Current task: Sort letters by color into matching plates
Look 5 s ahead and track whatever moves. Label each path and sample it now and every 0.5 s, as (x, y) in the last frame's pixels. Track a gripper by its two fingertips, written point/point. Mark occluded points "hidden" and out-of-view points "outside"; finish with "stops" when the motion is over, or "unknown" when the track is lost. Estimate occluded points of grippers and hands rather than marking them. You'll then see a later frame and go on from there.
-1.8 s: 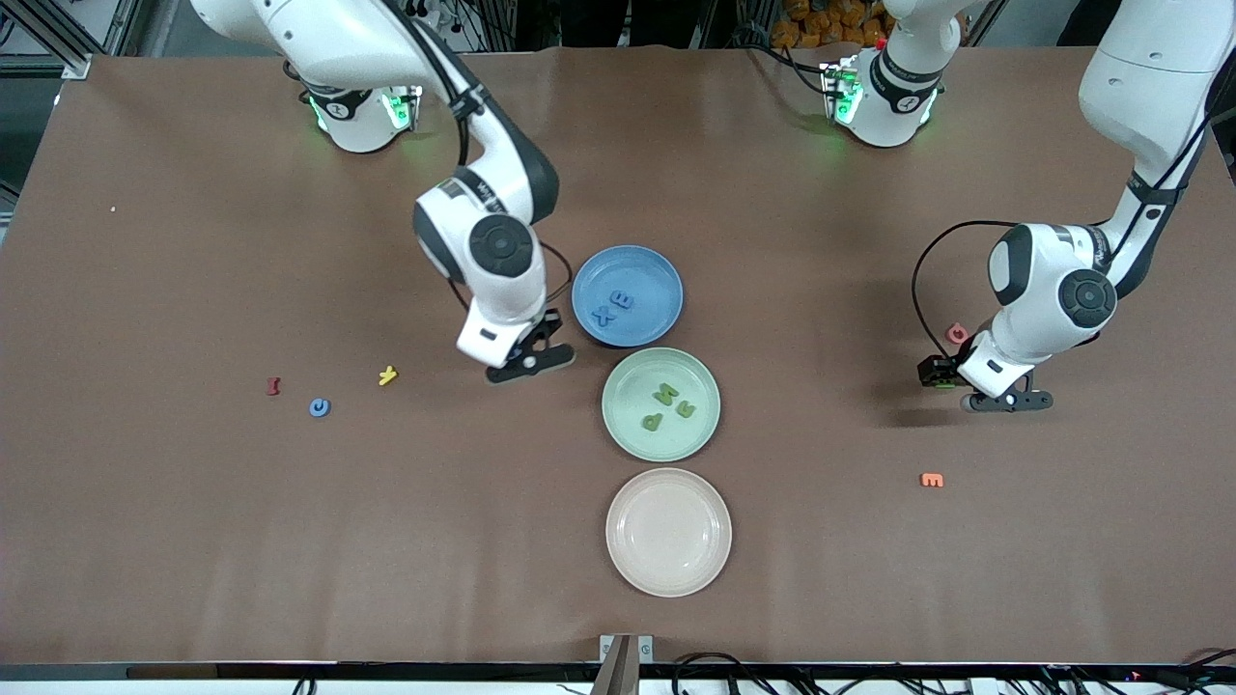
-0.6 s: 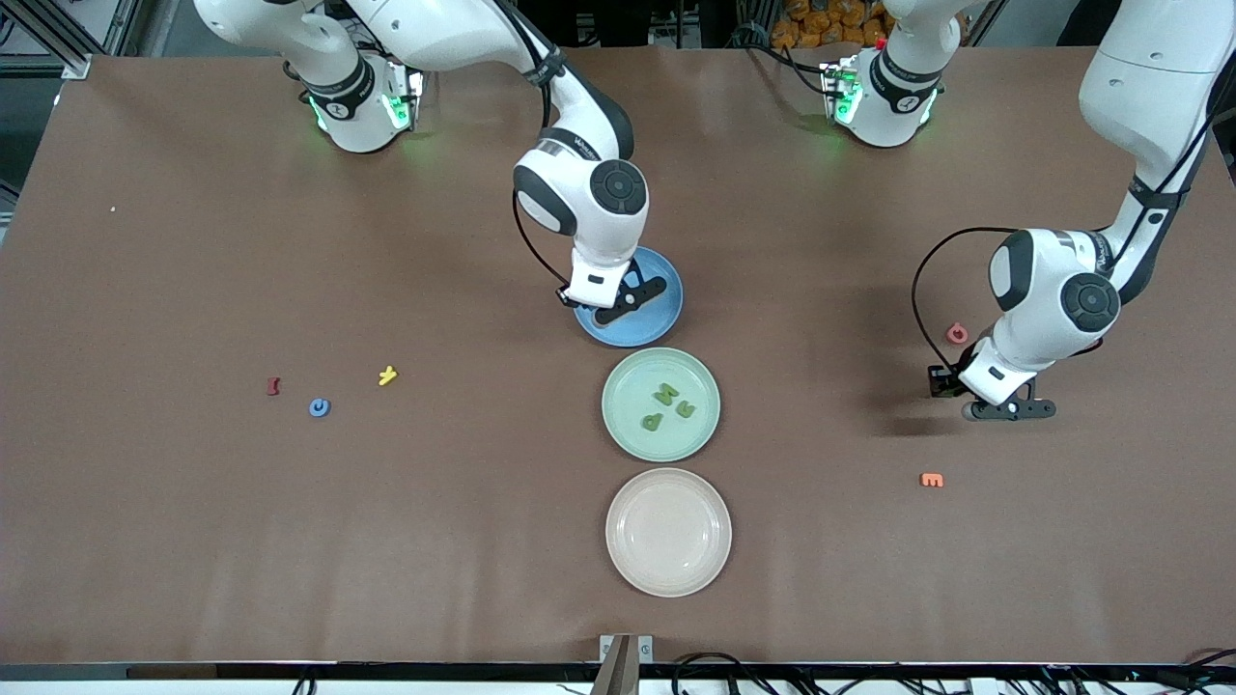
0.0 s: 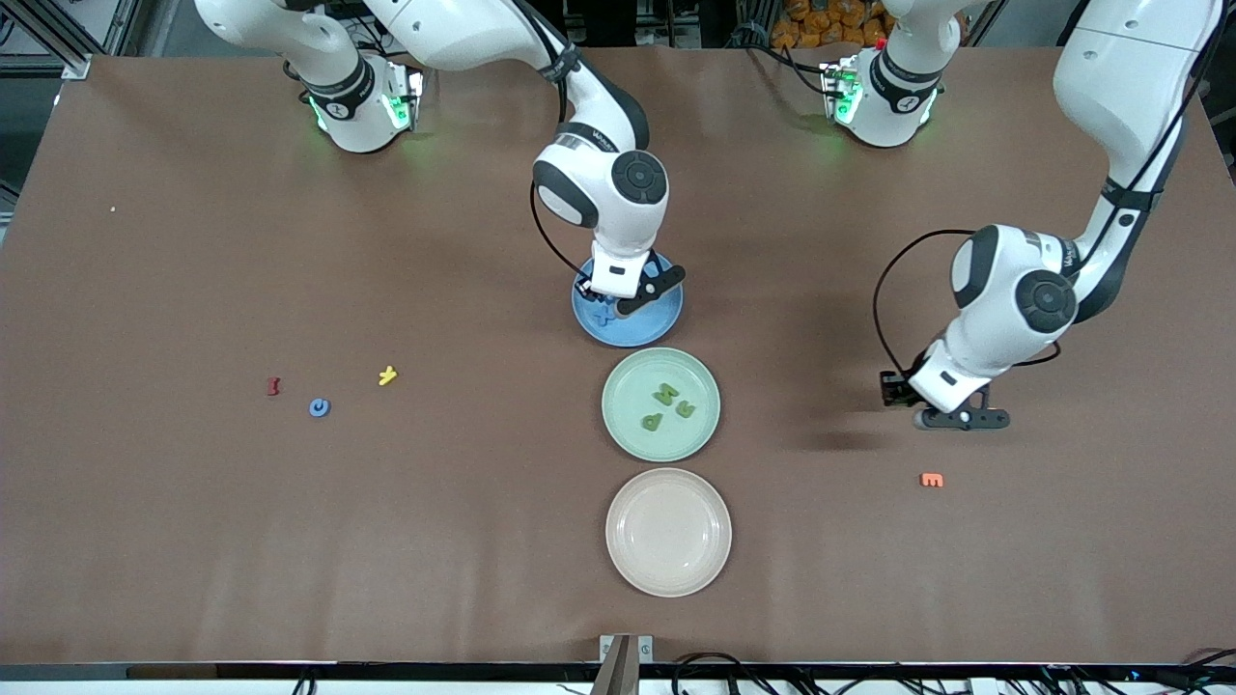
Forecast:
robot's left gripper: (886, 402)/(905, 402) (794, 388)/(813, 386) (701, 381)/(719, 376) (667, 390)/(685, 383) (669, 416)/(718, 399) (795, 414)/(857, 397) (881, 362)/(950, 344) (902, 357)/(971, 340) (902, 357)/(971, 340) (904, 357)/(974, 340) (931, 340)/(1002, 321)
robot's right gripper: (599, 296)/(615, 286) (594, 303)/(635, 277) (511, 353)/(559, 327) (388, 412)/(441, 387) (268, 438)/(324, 413) (214, 439)/(275, 421) (215, 428)/(274, 416) (246, 415)/(301, 406) (261, 409)/(313, 402) (275, 414)/(326, 407) (282, 411)/(332, 404)

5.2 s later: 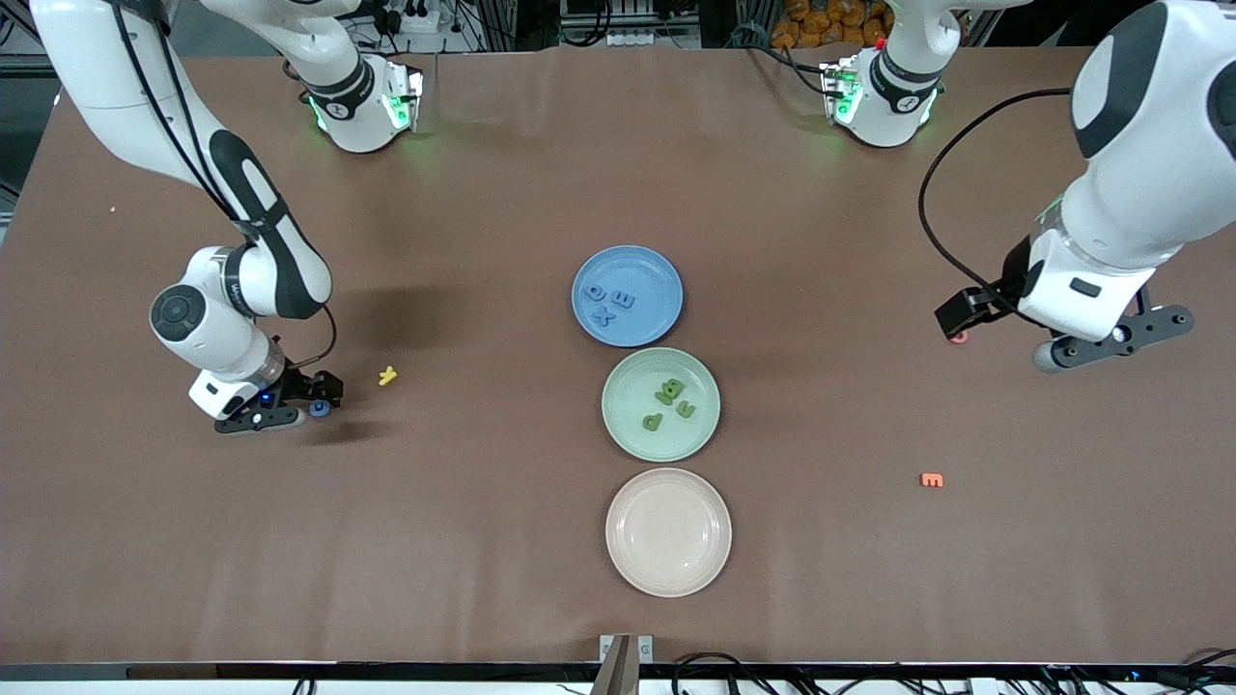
robot's left gripper: (949, 332)/(1019, 310) (997, 300)/(1069, 283) (1021, 281)/(1095, 265) (1022, 272)/(1095, 257) (1022, 271)/(1095, 256) (1032, 271)/(1106, 256) (1037, 273)/(1112, 258) stops
robot's right gripper: (287, 409)/(335, 402) (293, 406)/(339, 398) (300, 406)/(342, 400) (302, 406)/(341, 401) (307, 407)/(335, 404) (312, 408)/(331, 406) (312, 408)/(331, 406) (310, 409)/(328, 406) (308, 400)/(327, 399) (377, 385)/(396, 385) (481, 340)/(501, 339)

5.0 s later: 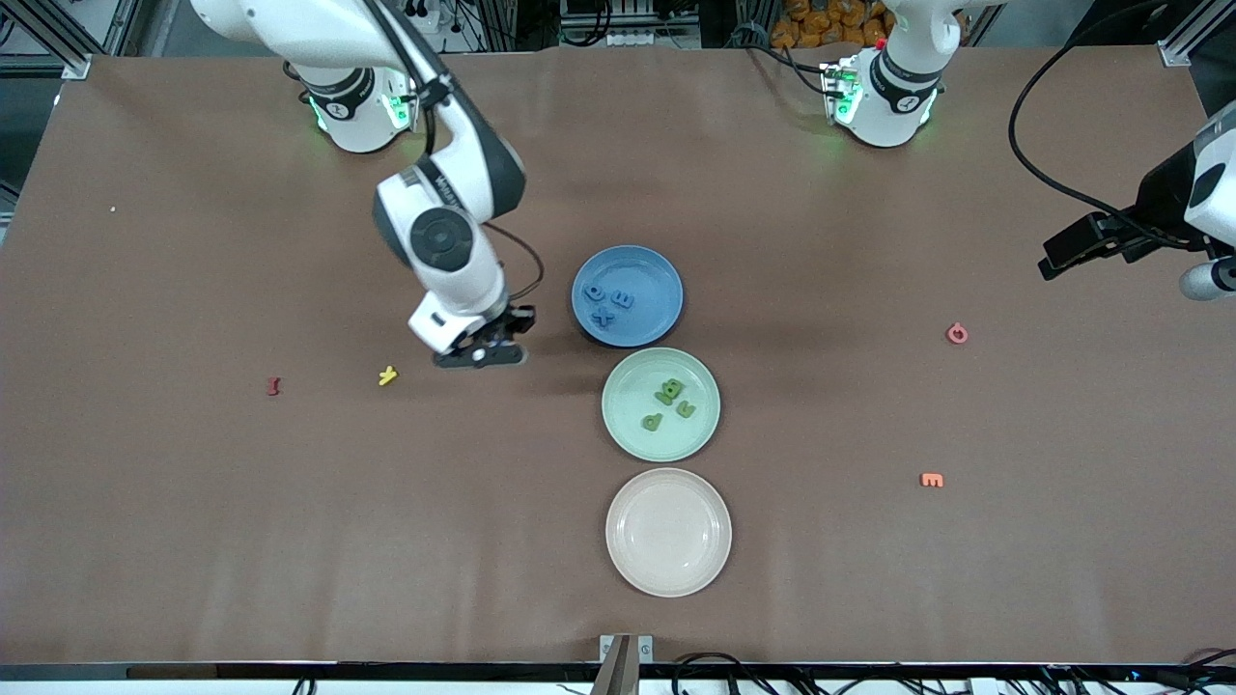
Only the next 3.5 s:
robot's right gripper: (489, 336)/(509, 335) (572, 296)/(590, 292) (600, 294)/(620, 288) (569, 305)/(616, 292) (449, 378)/(504, 363) (305, 423)/(364, 412) (205, 433)/(270, 429) (106, 349)/(182, 350)

